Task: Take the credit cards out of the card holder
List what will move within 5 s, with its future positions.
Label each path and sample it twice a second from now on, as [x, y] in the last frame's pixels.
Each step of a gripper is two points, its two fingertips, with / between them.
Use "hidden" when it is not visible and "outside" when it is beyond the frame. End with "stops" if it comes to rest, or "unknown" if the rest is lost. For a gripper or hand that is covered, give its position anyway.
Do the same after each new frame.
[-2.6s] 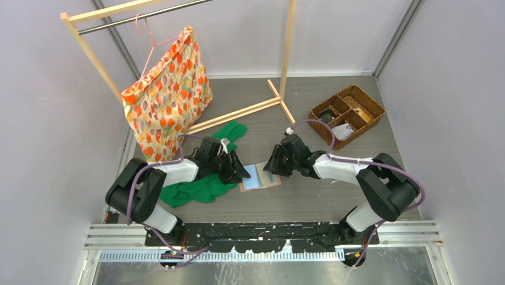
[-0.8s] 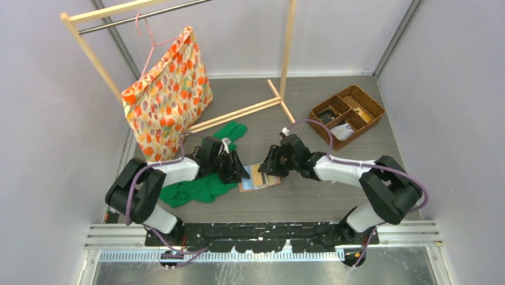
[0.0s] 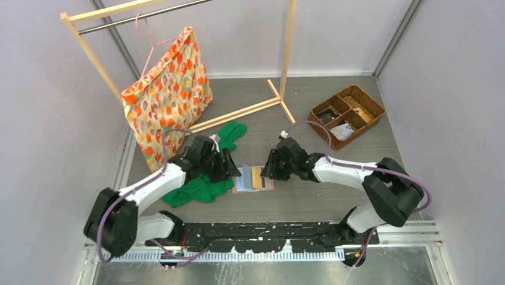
gold card with black stripe: [259, 177] [260, 177] [261, 178] [260, 178] [260, 178] [260, 177] [260, 177] [258, 177] [257, 176] [252, 176] [245, 178]
robot's left gripper: [229, 178]/[240, 174] [242, 168]/[251, 164] [249, 170]/[258, 166] [248, 173]/[255, 168] [247, 173]/[251, 170] [250, 176]/[252, 175] [250, 176]/[253, 174] [251, 177]/[254, 174] [252, 176]/[252, 176] [247, 176]/[247, 175] [239, 177]/[240, 177]
robot's right gripper: [262, 175]/[269, 177] [263, 173]/[270, 175] [257, 176]/[262, 177] [248, 178]/[250, 178] [249, 179]/[250, 179] [258, 177]/[259, 177] [268, 171]/[269, 172] [265, 173]/[267, 174] stops

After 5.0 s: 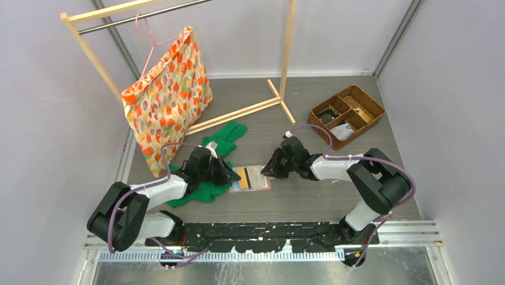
gold card with black stripe: [245, 178] [241, 179] [244, 176] [256, 161] [269, 145] hidden hidden hidden hidden hidden [365, 115]
robot's left gripper: [239, 177]/[239, 177] [237, 177]/[237, 177] [239, 174]/[239, 174] [240, 166]/[240, 166] [235, 169]/[240, 165] [228, 160]/[236, 157] [220, 144]/[229, 141] [226, 127]/[234, 122] [233, 122]/[240, 118] [231, 167]/[240, 163] [232, 184]/[241, 181]
robot's right gripper: [262, 172]/[264, 173] [258, 168]/[266, 171] [247, 168]/[253, 174] [244, 167]/[245, 169] [255, 160]/[255, 160] [340, 108]/[340, 108] [357, 93]/[357, 93] [365, 104]/[369, 102] [363, 106]/[375, 102] [287, 104]/[306, 100] [272, 178]/[280, 180]

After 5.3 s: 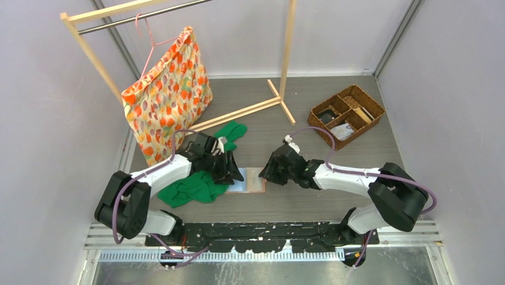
robot's left gripper: [234, 183]/[243, 179] [234, 182]/[243, 178] [235, 183]/[244, 179] [235, 183]/[243, 179] [223, 177]/[232, 173] [218, 173]/[227, 168] [228, 174]/[235, 168] [239, 175]/[246, 170] [240, 178]/[246, 174] [241, 180]/[246, 176] [241, 181]/[242, 180]
robot's right gripper: [260, 175]/[267, 178] [253, 174]/[260, 178] [249, 177]/[257, 180] [244, 174]/[251, 178] [237, 176]/[243, 179] [227, 177]/[234, 180] [233, 172]/[239, 175] [252, 171]/[259, 174] [253, 173]/[259, 175] [251, 173]/[256, 176] [249, 173]/[254, 176]

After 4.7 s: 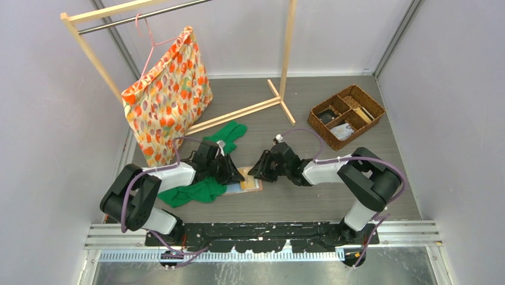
plain orange card: [247, 179] [246, 179] [241, 180] [235, 180] [237, 176] [241, 172] [248, 164] [278, 136] hidden hidden hidden
robot's left gripper: [241, 181]/[244, 179] [241, 181]/[241, 181] [234, 181]/[234, 181] [229, 181]/[229, 181] [230, 175]/[231, 175] [236, 171]/[237, 170] [237, 170]/[237, 170] [232, 166]/[236, 165] stops
robot's right gripper: [249, 173]/[254, 176] [249, 173]/[254, 176] [248, 173]/[253, 176] [249, 173]/[254, 176] [250, 172]/[260, 177] [242, 162]/[247, 168] [243, 164]/[243, 165] [265, 149]/[265, 149] [346, 102]/[346, 102] [385, 88]/[385, 88] [363, 102]/[363, 102]

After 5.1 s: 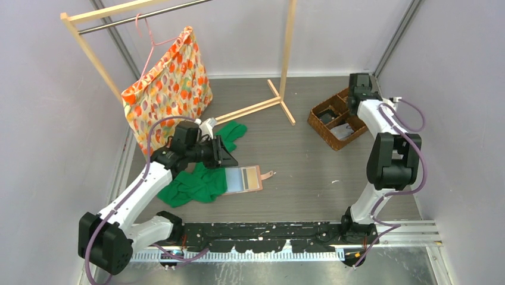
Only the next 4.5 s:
robot's left gripper: [233, 164]/[237, 163] [234, 164]/[237, 163] [234, 165]/[238, 164] [236, 163]/[240, 162] [237, 173]/[241, 171] [234, 180]/[238, 178] [236, 182]/[239, 180] stops
robot's right gripper: [359, 102]/[359, 102] [359, 102]/[359, 102] [364, 103]/[359, 110] [368, 90]/[363, 103] [274, 136]/[282, 143] [253, 169]/[262, 174] [247, 173]/[256, 178] stops

